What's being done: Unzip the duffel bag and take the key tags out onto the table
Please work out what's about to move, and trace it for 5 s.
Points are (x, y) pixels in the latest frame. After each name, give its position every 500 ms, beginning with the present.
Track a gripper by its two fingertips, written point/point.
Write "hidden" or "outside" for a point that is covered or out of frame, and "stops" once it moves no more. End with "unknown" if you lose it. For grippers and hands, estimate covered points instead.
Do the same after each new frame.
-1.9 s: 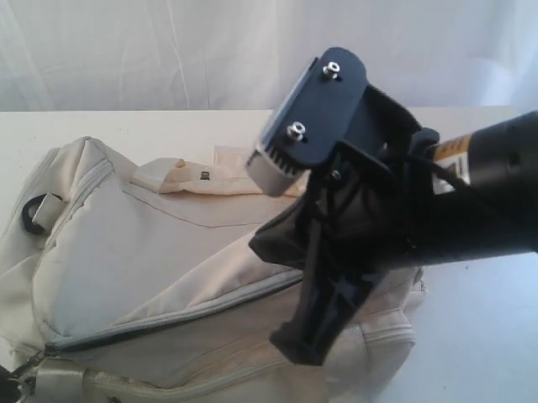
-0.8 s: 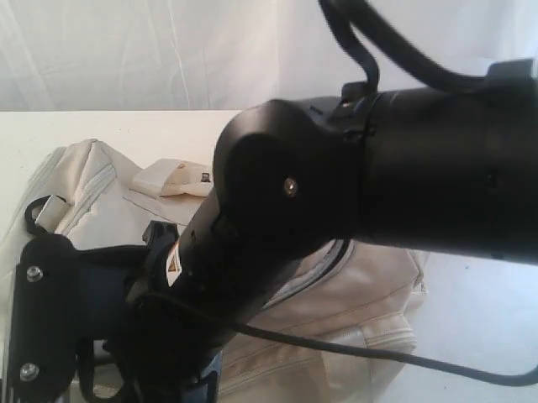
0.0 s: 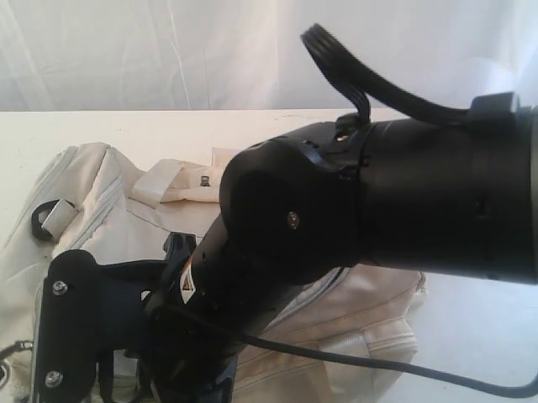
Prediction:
robot's left gripper: outside outside (17, 240)/(23, 244) outside outside outside (23, 239)/(28, 244) (55, 173)/(61, 177) (78, 153)/(84, 156) (50, 127)/(91, 149) (37, 107)/(84, 133)
robot's right gripper: outside/(146, 399) outside/(150, 398) (150, 401)/(151, 395) outside/(154, 393) (65, 382)/(92, 308) (57, 345)/(60, 338) (69, 363)/(72, 357) (69, 356)/(72, 351) (71, 354)/(74, 349) outside/(92, 364) (89, 325)/(128, 262)

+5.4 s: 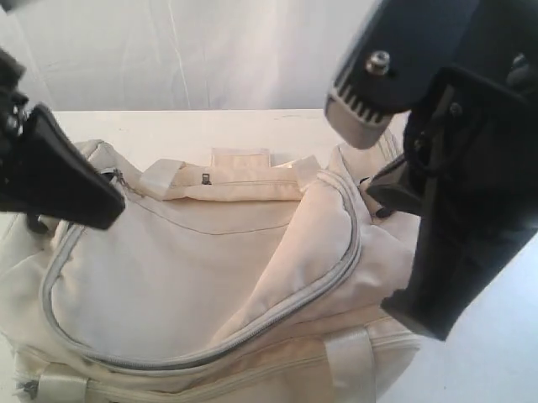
beige duffel bag: (215, 275) (215, 275) (215, 275) (215, 275) (215, 275) (215, 274) (215, 268) (215, 262) (216, 265) stops
robot's left gripper: (114, 196)/(118, 205) (70, 275)/(69, 281) (63, 275)/(55, 331) (90, 299)/(76, 357) (94, 314)/(88, 345) (101, 289)/(100, 299) (125, 159)/(128, 167) (172, 83)/(176, 88) (130, 40)/(179, 73) (137, 38)/(141, 40) (304, 48)/(308, 50)
robot's right gripper: (372, 194)/(372, 192) (380, 212)/(380, 212) (368, 214)/(368, 213) (367, 213)/(367, 213) stops

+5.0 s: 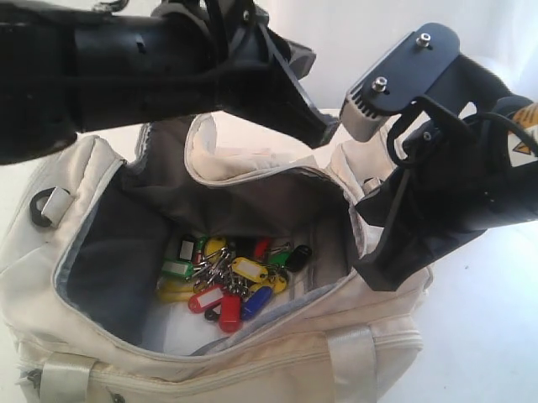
robot's left gripper: (304, 48)/(308, 50) (243, 123)/(246, 124) (193, 222)/(195, 223) (287, 160)/(290, 161) (299, 184)/(301, 185) (154, 121)/(157, 122) (2, 243)/(5, 246) (37, 271)/(40, 274) (43, 274)/(47, 276) stops
robot's right gripper: (363, 212)/(363, 212) (364, 214)/(364, 214) (364, 214)/(364, 214) (364, 214)/(364, 214) (364, 214)/(364, 214) (361, 208)/(361, 207) (344, 165)/(345, 165) (272, 194)/(272, 194) (260, 243)/(260, 243) (184, 273)/(222, 253) (208, 300)/(244, 272)

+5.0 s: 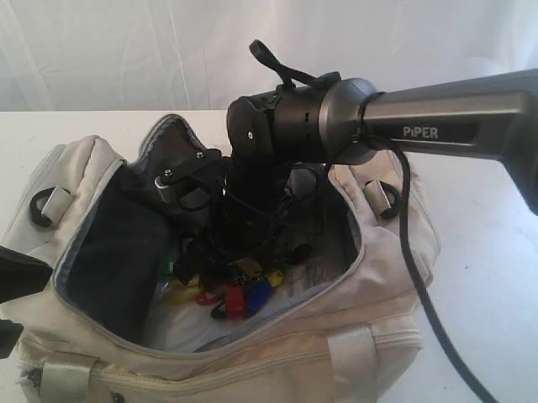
bunch of colourful key tags: (233, 275) (236, 277) (234, 278) (231, 279) (226, 271) (224, 267) (215, 242) (230, 195) (365, 132) (478, 128) (482, 203)
robot's right gripper: (208, 300)/(244, 272) (211, 273)/(243, 249) (201, 236)/(235, 212) (232, 275)/(260, 247) (203, 252)/(231, 228) (171, 265)/(212, 230) (197, 248)/(202, 243) (210, 139)/(213, 136) (339, 32)/(343, 29) (528, 45)/(532, 42) outside

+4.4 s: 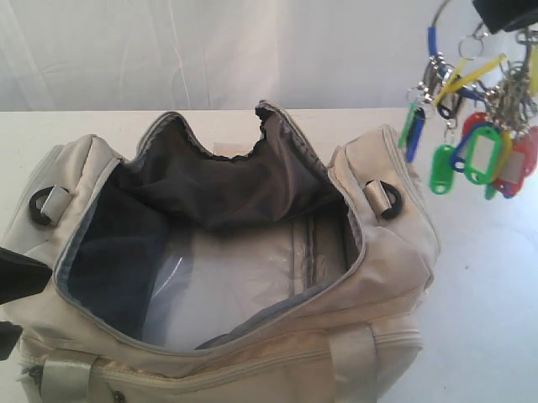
bunch of colourful key tags: (477, 113) (481, 188) (484, 262) (475, 296) (462, 319) (466, 318) stops
robot's left gripper: (44, 273)/(48, 275) (44, 274)/(47, 276) (44, 276)/(47, 278) (44, 276)/(47, 278) (44, 275)/(48, 277) (44, 275)/(48, 277) (44, 275)/(48, 277) (45, 273)/(48, 275) (38, 267)/(41, 269) outside outside
robot's right gripper: (507, 17)/(511, 14) outside (512, 210)/(516, 209) (454, 256)/(457, 256) (410, 262)/(427, 263) (416, 246)/(449, 244) (523, 203)/(523, 203) outside stops

